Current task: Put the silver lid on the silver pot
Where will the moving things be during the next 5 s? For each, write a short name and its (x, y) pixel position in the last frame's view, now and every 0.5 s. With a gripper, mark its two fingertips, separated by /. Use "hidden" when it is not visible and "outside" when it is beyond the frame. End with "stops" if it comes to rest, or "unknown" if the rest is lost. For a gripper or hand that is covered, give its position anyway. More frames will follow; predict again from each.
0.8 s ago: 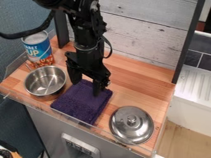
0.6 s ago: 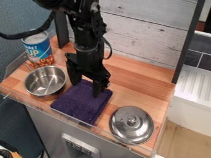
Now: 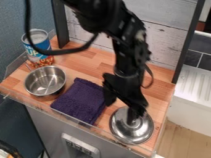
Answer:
silver lid: (132, 125) (133, 125) (134, 124) (134, 127) (136, 97) (86, 85) (50, 75) (40, 82) (43, 81) (49, 81) (52, 81)
black robot gripper: (109, 105)/(130, 124) (124, 123)/(144, 139) (128, 122)/(142, 132) (130, 124)/(137, 129) (131, 95)/(138, 99) (82, 83)/(89, 85) (44, 74)/(51, 76) (34, 81)/(41, 82) (37, 81)/(45, 81) (43, 80)/(52, 81) (39, 75)/(55, 78)

